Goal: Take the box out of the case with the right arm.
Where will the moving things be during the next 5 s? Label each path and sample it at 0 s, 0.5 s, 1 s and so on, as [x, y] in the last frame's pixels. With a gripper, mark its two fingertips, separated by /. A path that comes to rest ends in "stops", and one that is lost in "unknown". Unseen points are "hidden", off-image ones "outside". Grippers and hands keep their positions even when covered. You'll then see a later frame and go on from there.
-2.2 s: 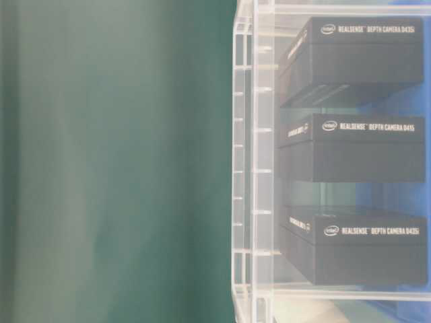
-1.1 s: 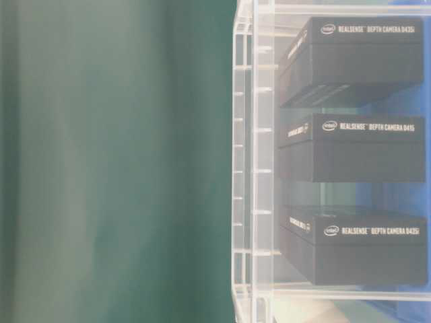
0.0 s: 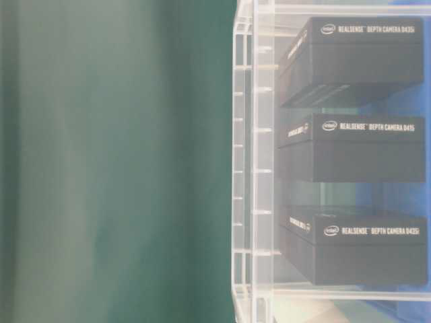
robot's right gripper: outside outside outside outside outside outside outside outside [177, 64]/outside [183, 171]/[193, 92] [184, 205]/[196, 127]

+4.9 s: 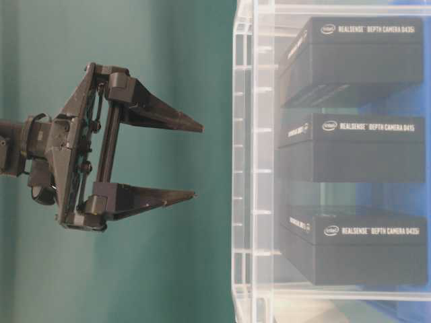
black RealSense D415 box: [351, 147] [351, 147] [351, 147] [351, 147] [351, 147] [351, 147] [351, 147] [351, 147] [351, 147] [332, 147] [309, 147]
robot's right gripper: [183, 204]/[194, 126] [187, 205]/[198, 127] [189, 202]/[199, 123] [189, 201]/[199, 123] [189, 202]/[199, 123] [189, 202]/[199, 123] [219, 202]/[225, 123] [292, 192]/[296, 112] [330, 199]/[336, 117] [333, 187]/[339, 129] [316, 184]/[319, 127]

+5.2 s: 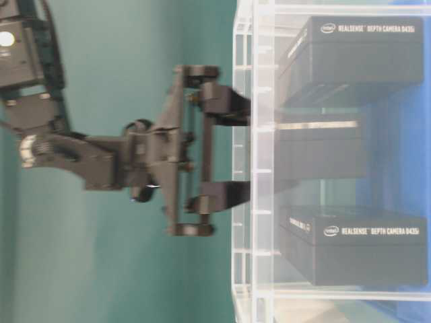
black RealSense D415 box: [300, 147] [201, 146] [140, 143] [139, 141] [139, 141] [138, 142] [137, 142] [130, 135] [106, 106] [82, 78] [91, 74]
robot's right gripper: [289, 186]/[292, 128] [176, 182]/[178, 125] [133, 180]/[136, 123] [132, 180]/[134, 122] [131, 179]/[133, 122] [130, 178]/[132, 122] [130, 178]/[132, 122] [123, 180]/[126, 124] [94, 183]/[100, 112] [20, 148]/[34, 42] [5, 136]/[20, 20]

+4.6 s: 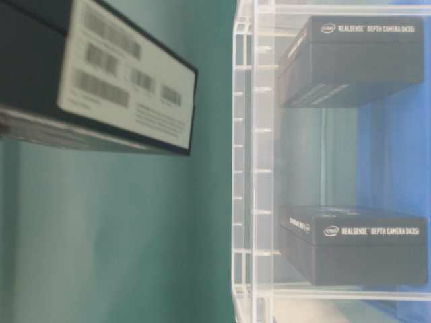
black RealSense D415 box: [77, 73] [94, 74] [235, 81] [404, 71] hidden [429, 124] [422, 124] [414, 124] stops
robot's right gripper: outside/[14, 23] [25, 141]/[38, 22] [219, 173]/[227, 49] outside outside outside outside [173, 140]/outside [161, 129]/outside outside outside

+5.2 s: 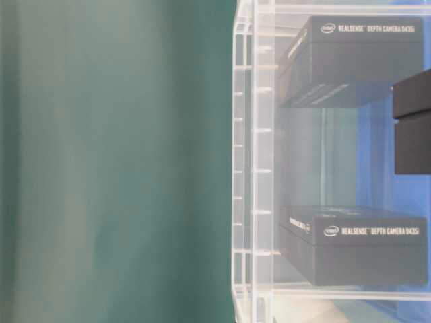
robot's right gripper: outside outside outside outside outside [184, 57]/outside [176, 199]/[194, 127] [209, 276]/[229, 201] [215, 276]/[236, 198] stops

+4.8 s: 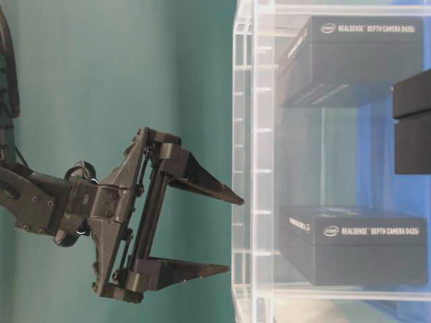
black RealSense D435i box: [353, 245] [353, 245] [353, 245] [353, 245] [353, 245] [353, 245] [353, 245] [352, 244] [346, 239] [289, 231] [179, 230]
robot's right gripper: [215, 277]/[236, 199] [217, 279]/[239, 200] [219, 281]/[241, 201] [221, 281]/[243, 201] [269, 282]/[286, 202] [313, 284]/[328, 203] [324, 288]/[341, 206] [330, 284]/[345, 214] [330, 278]/[344, 217] [275, 266]/[285, 206] [164, 266]/[177, 208]

